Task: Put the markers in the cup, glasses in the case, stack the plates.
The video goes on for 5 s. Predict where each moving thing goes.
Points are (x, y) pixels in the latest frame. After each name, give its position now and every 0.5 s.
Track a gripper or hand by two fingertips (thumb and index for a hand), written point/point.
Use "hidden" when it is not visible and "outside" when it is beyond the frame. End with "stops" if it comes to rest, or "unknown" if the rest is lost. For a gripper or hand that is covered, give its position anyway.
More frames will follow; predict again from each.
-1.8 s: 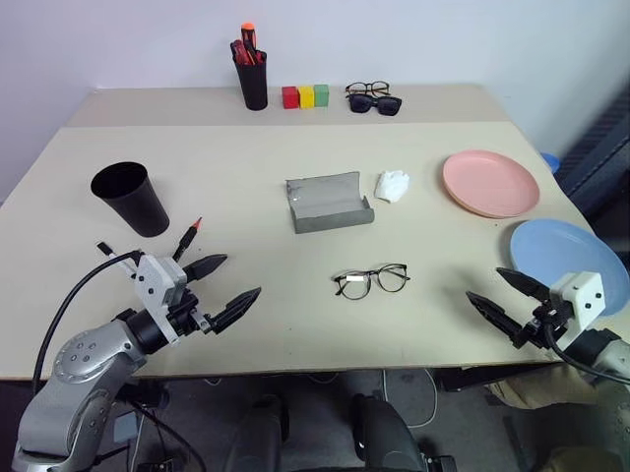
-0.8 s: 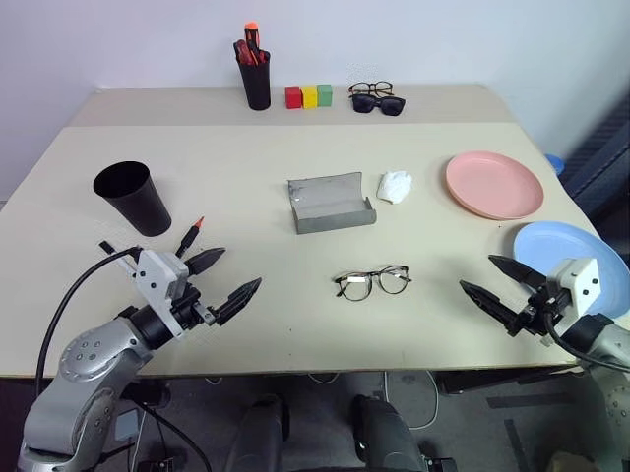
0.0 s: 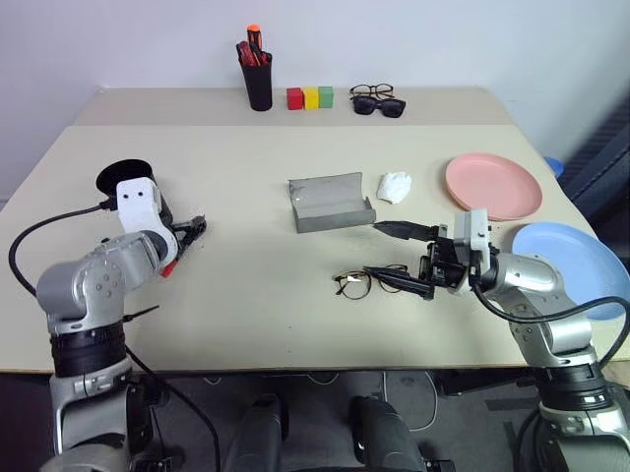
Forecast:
red marker: (182, 247) (182, 247) (217, 220) (152, 140) (111, 132) (134, 183) (132, 193) stops
white marker with black cap: (118, 260) hidden (118, 260) (118, 260) hidden hidden (109, 262) (113, 259) (114, 259) (114, 259) (148, 264)
left gripper: (165, 215)/(203, 220) (171, 233)/(200, 234) (220, 201)/(232, 205) (153, 125)/(159, 127) (106, 113)/(113, 114) (93, 132)/(136, 127) (29, 203)/(72, 185) (41, 244)/(82, 233) (67, 249)/(97, 245) (92, 249)/(108, 251) (151, 252)/(158, 256)
right gripper: (363, 267)/(373, 225) (362, 264)/(374, 221) (362, 251)/(375, 210) (357, 242)/(370, 203) (353, 241)/(366, 201) (351, 246)/(362, 205) (327, 256)/(334, 214) (323, 256)/(329, 215) (324, 252)/(331, 212) (325, 248)/(332, 209) (330, 245)/(339, 206)

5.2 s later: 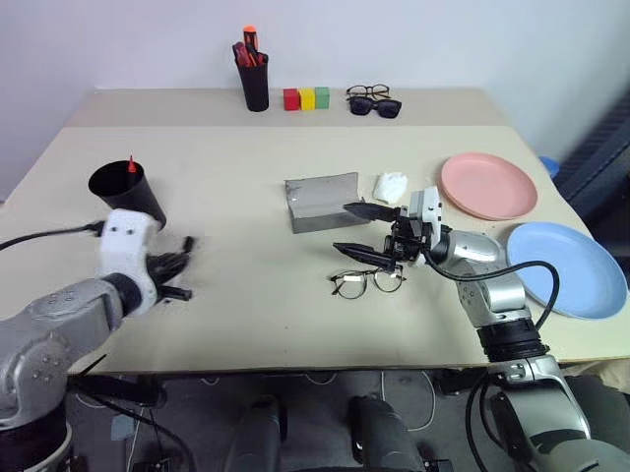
red marker: (137, 192) hidden (137, 192) hidden (143, 190) (141, 190) (146, 189) stops
white marker with black cap: (171, 268) (156, 132) (100, 131) hidden hidden hidden hidden hidden hidden hidden hidden
grey glasses case: (327, 203) (327, 203) (327, 203) (327, 203) (327, 203) (331, 206) (337, 211) (339, 218) (325, 234) (329, 235) (335, 232)
left gripper: (184, 254)/(189, 259) (154, 118)/(159, 119) (91, 117)/(99, 117) (96, 146)/(130, 147) (259, 151)/(282, 168) (293, 192)/(308, 205) (311, 214)/(320, 223) (320, 232)/(325, 238) (302, 253)/(307, 259) (305, 252)/(310, 269) (312, 243)/(317, 278)
right gripper: (333, 244)/(343, 206) (338, 242)/(350, 205) (338, 243)/(351, 206) (336, 240)/(349, 203) (366, 253)/(383, 218) (398, 262)/(424, 231) (416, 263)/(448, 234) (430, 265)/(467, 237) (430, 272)/(465, 245) (426, 276)/(459, 249) (423, 279)/(454, 250)

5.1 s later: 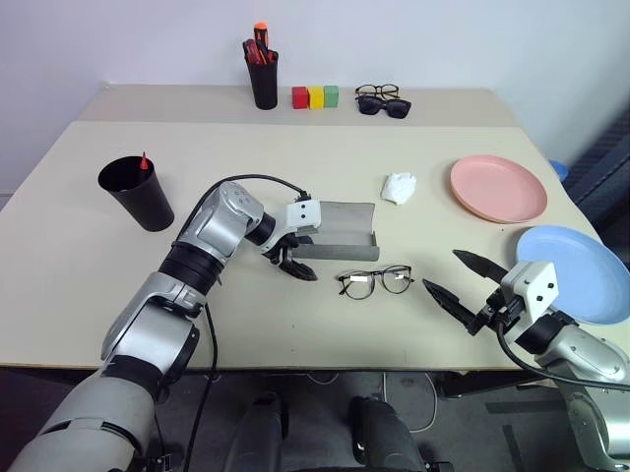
blue plate: (577, 274) (573, 272) (569, 269) stops
left gripper: (313, 241)/(318, 279) (297, 246)/(303, 292) (274, 255)/(283, 299) (258, 263)/(269, 305) (252, 264)/(266, 306) (250, 264)/(265, 305) (249, 265)/(265, 305) (248, 271)/(264, 311) (248, 275)/(264, 314) stops
right gripper: (422, 279)/(453, 251) (407, 284)/(428, 253) (387, 290)/(397, 256) (372, 288)/(376, 257) (369, 273)/(371, 264) (371, 273)/(371, 264) (373, 275)/(371, 257) (366, 280)/(364, 258) (364, 278)/(363, 266) (362, 276)/(362, 272) (366, 289)/(361, 266)

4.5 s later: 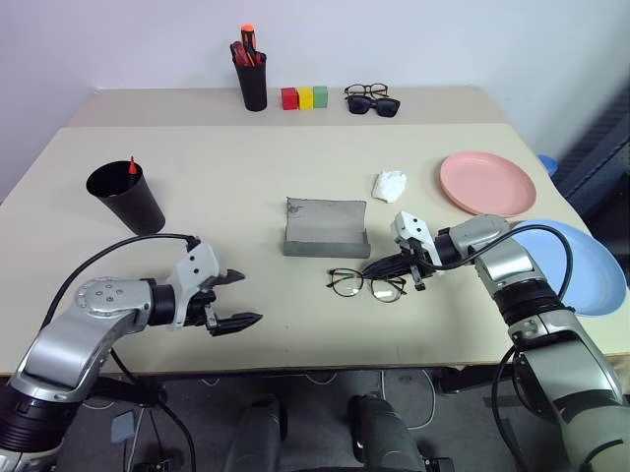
red marker: (140, 191) (140, 191) (140, 191) (140, 191) (138, 191) (131, 194) (126, 196) (126, 196) (126, 196) (129, 194) (138, 191)
thin-framed clear glasses: (366, 284) (367, 285) (367, 286) (365, 283) (362, 271) (349, 224) (320, 204) (321, 217) (322, 229) (324, 235) (330, 236)
left gripper: (246, 276)/(263, 316) (245, 275)/(263, 314) (244, 274)/(263, 313) (244, 274)/(263, 312) (244, 274)/(262, 312) (241, 276)/(260, 314) (238, 272)/(259, 311) (237, 258)/(260, 300) (236, 244)/(261, 288) (252, 216)/(273, 251) (293, 164)/(305, 179)
right gripper: (362, 276)/(362, 272) (366, 289)/(361, 266) (369, 299)/(360, 262) (364, 290)/(360, 270) (358, 272)/(358, 267) (347, 227)/(347, 222) (316, 208)/(317, 201) (319, 223)/(320, 209) (321, 238)/(322, 217) (354, 265)/(362, 230) (435, 303)/(457, 268)

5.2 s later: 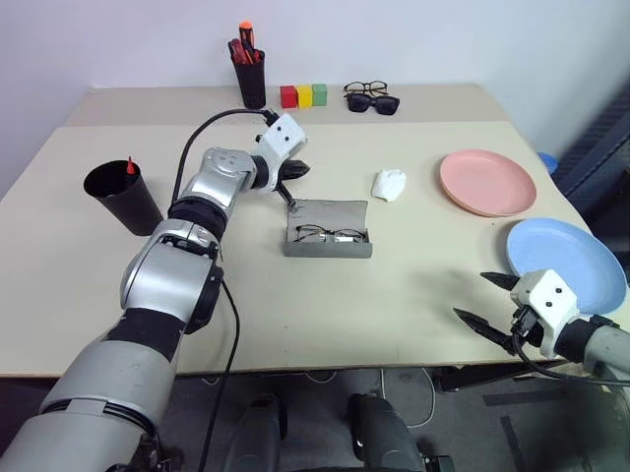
red marker: (140, 191) (141, 191) (142, 191) (142, 191) (142, 191) (142, 191) (141, 191) (139, 192) (134, 194) (127, 197) (125, 198)
grey glasses case: (328, 229) (331, 229) (336, 245) (341, 260) (341, 263) (340, 263) (340, 263) (340, 263) (336, 263) (331, 263) (328, 263)
blue plate: (567, 266) (569, 268) (570, 268) (572, 270) (571, 269) (574, 270) (558, 241) (509, 195) (486, 176) (479, 175) (476, 174)
left gripper: (305, 165)/(310, 169) (302, 177)/(307, 181) (307, 214)/(312, 219) (333, 219)/(338, 225) (372, 213)/(380, 239) (387, 220)/(399, 260) (377, 220)/(393, 258) (354, 217)/(375, 252) (320, 211)/(347, 242) (280, 203)/(313, 228) (261, 207)/(296, 230)
right gripper: (453, 309)/(480, 274) (433, 294)/(461, 257) (426, 286)/(454, 250) (458, 267)/(496, 243) (491, 273)/(535, 260) (512, 276)/(534, 270) (505, 242)/(513, 238) (459, 204)/(470, 195) (413, 191)/(431, 177) (369, 195)/(396, 175) (376, 192)/(390, 180)

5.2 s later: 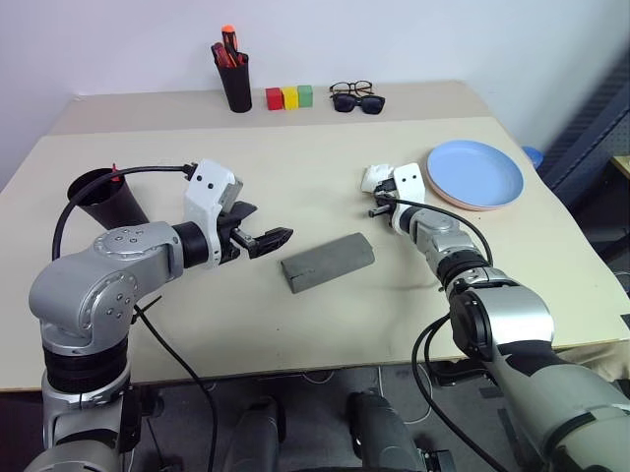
crumpled white tissue: (377, 180) (377, 180) (377, 180) (377, 178) (378, 176) (378, 176) (378, 176) (380, 176) (384, 174) (389, 198) (393, 198)
left gripper: (258, 207)/(293, 230) (258, 210)/(293, 233) (256, 214)/(292, 237) (251, 215)/(288, 237) (247, 217)/(285, 238) (256, 196)/(295, 212) (266, 187)/(303, 202) (250, 196)/(289, 208) (247, 206)/(285, 220) (259, 205)/(294, 219) (262, 203)/(296, 218)
right gripper: (377, 189)/(386, 182) (366, 194)/(392, 175) (361, 195)/(388, 176) (367, 192)/(386, 179) (375, 188)/(384, 183) (378, 180)/(387, 175) (374, 186)/(383, 180) (369, 187)/(378, 182) (361, 172)/(379, 168) (377, 195)/(406, 184) (381, 204)/(404, 191)
human hand: outside outside outside outside outside outside outside (597, 188)/(582, 184) (442, 159)/(421, 178) outside outside

